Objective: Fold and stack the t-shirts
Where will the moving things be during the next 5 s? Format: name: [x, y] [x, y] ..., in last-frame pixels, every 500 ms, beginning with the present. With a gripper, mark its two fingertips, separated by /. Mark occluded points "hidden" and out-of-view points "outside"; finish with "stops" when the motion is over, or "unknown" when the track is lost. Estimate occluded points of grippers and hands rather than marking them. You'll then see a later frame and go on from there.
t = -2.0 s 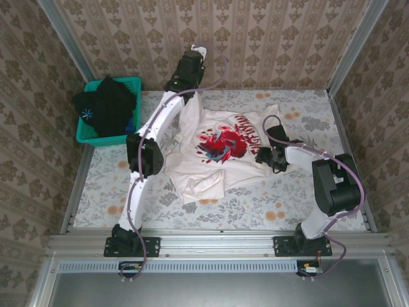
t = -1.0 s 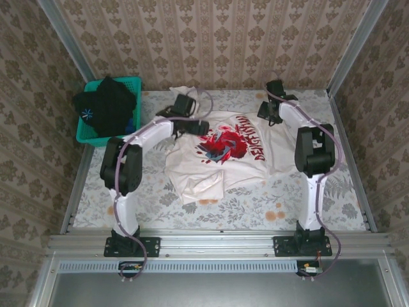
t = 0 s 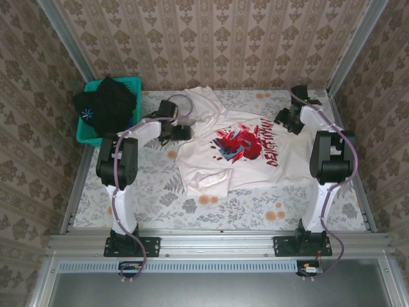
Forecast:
white t-shirt with red print: [242, 146] [240, 147] [231, 147] [224, 146] [224, 146] [221, 146] [218, 147] [215, 149] stops
robot's left gripper: [170, 137]/[187, 136] [191, 125]/[193, 125] [164, 128]/[165, 128] [155, 135]/[167, 133] [181, 130]/[191, 130] [170, 131]/[180, 130] [170, 125]/[180, 123] [172, 119]/[182, 117] [163, 123]/[178, 121] [157, 162]/[171, 158] [156, 162]/[169, 157]
robot's right gripper: [279, 123]/[290, 130] [262, 158]/[275, 162] [266, 164]/[280, 169] [269, 166]/[283, 170] [197, 176]/[209, 167] [197, 186]/[205, 175] [199, 182]/[199, 181] [193, 220]/[199, 208] [274, 163]/[289, 169] [283, 169]/[296, 177] [288, 170]/[290, 171]

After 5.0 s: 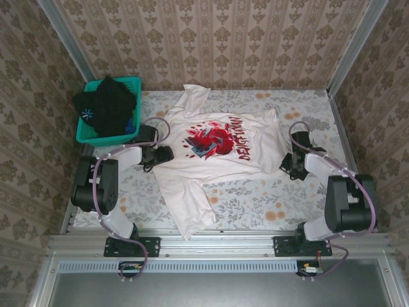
white t-shirt with red print: [214, 152] [214, 155] [213, 158] [216, 158] [224, 157] [224, 157] [224, 157] [224, 156] [225, 154] [226, 151] [227, 147]
robot's left gripper: [156, 162]/[169, 157] [152, 161]/[166, 156] [147, 165]/[167, 158] [144, 157]/[165, 150] [148, 161]/[168, 155] [166, 187]/[187, 188] [180, 218]/[196, 227] [176, 226]/[191, 232] [180, 229]/[181, 229] [178, 193]/[178, 193] [171, 155]/[171, 155]
robot's right gripper: [288, 170]/[290, 171] [291, 188]/[295, 192] [266, 130]/[274, 134] [269, 123]/[274, 125] [282, 115]/[291, 120] [284, 169]/[298, 176] [288, 180]/[297, 186] [292, 179]/[301, 186] [294, 184]/[296, 185] [298, 177]/[298, 178] [299, 167]/[300, 168]

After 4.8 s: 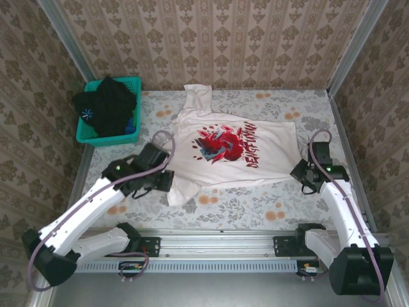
white t-shirt with red print: [227, 150] [226, 143] [226, 139] [226, 139] [226, 139] [226, 137] [226, 138] [226, 142] [224, 144] stops
robot's left gripper: [169, 180]/[169, 180] [179, 129]/[179, 129] [181, 112]/[181, 112] [162, 126]/[180, 125] [159, 160]/[176, 157] [166, 158]/[166, 158] [161, 158]/[161, 158] [161, 160]/[161, 160] [155, 172]/[158, 171] [159, 139]/[172, 138] [176, 141]/[179, 141]
robot's right gripper: [300, 175]/[300, 175] [298, 158]/[298, 159] [296, 147]/[296, 148] [292, 151]/[301, 155] [287, 171]/[294, 175] [295, 172]/[295, 173] [309, 171]/[313, 173] [293, 170]/[302, 175] [300, 175]/[304, 177] [287, 150]/[295, 153] [291, 154]/[292, 154]

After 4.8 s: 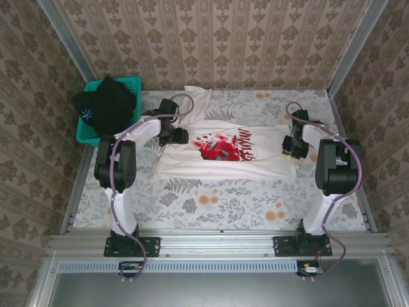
robot's left gripper: [172, 141]/[184, 141] [176, 137]/[176, 137] [181, 115]/[181, 115] [178, 123]/[191, 123] [154, 163]/[175, 161] [158, 172]/[161, 171] [154, 164]/[155, 164] [147, 177]/[157, 175] [151, 165]/[161, 163] [154, 167]/[154, 167] [152, 178]/[152, 178]
robot's right gripper: [287, 154]/[292, 155] [293, 151]/[293, 151] [295, 149]/[295, 149] [293, 154]/[297, 156] [228, 145]/[238, 143] [188, 137]/[201, 129] [205, 129]/[217, 123] [211, 127]/[226, 122] [188, 121]/[201, 114] [196, 126]/[198, 125] [200, 114]/[203, 113]

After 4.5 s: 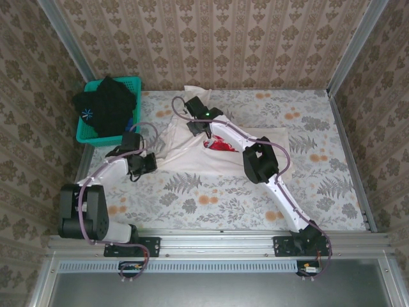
white t-shirt with red print: [220, 143] [219, 144] [217, 145] [216, 146] [211, 147] [210, 148] [206, 147] [202, 145] [204, 150] stops
robot's left gripper: [154, 166]/[154, 166] [152, 179]/[152, 178] [141, 182]/[154, 177] [164, 157]/[174, 154] [157, 161]/[166, 158] [156, 163]/[165, 160] [153, 163]/[162, 160] [150, 164]/[159, 161] [149, 164]/[158, 161] [148, 164]/[157, 161] [143, 164]/[158, 159]
robot's right gripper: [197, 126]/[198, 125] [201, 113]/[205, 112] [213, 129]/[226, 126] [242, 167]/[255, 166] [258, 167]/[271, 170] [277, 184]/[287, 188] [280, 179]/[285, 182] [286, 165]/[287, 165] [272, 166]/[282, 168] [268, 172]/[274, 175] [274, 155]/[286, 161]

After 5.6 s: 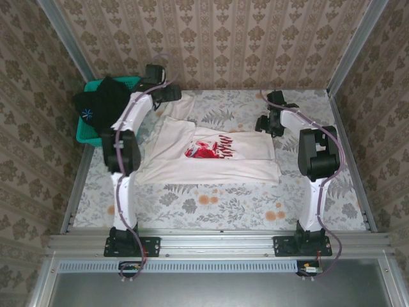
robot's left gripper: [159, 96]/[176, 94] [158, 103]/[169, 97] [169, 97]/[174, 93] [172, 100]/[172, 100] [160, 77]/[160, 77] [144, 90]/[144, 89] [146, 91]/[146, 91] [146, 85]/[146, 85] [139, 88]/[139, 88] [131, 93]/[131, 93] [133, 95]/[133, 95]
robot's right gripper: [260, 129]/[272, 132] [259, 125]/[271, 128] [259, 128]/[267, 131] [263, 130]/[265, 130] [267, 126]/[268, 127] [269, 128]/[272, 129] [266, 123]/[275, 126] [266, 128]/[268, 129] [273, 130]/[273, 130] [272, 139]/[278, 142] [263, 128]/[271, 132]

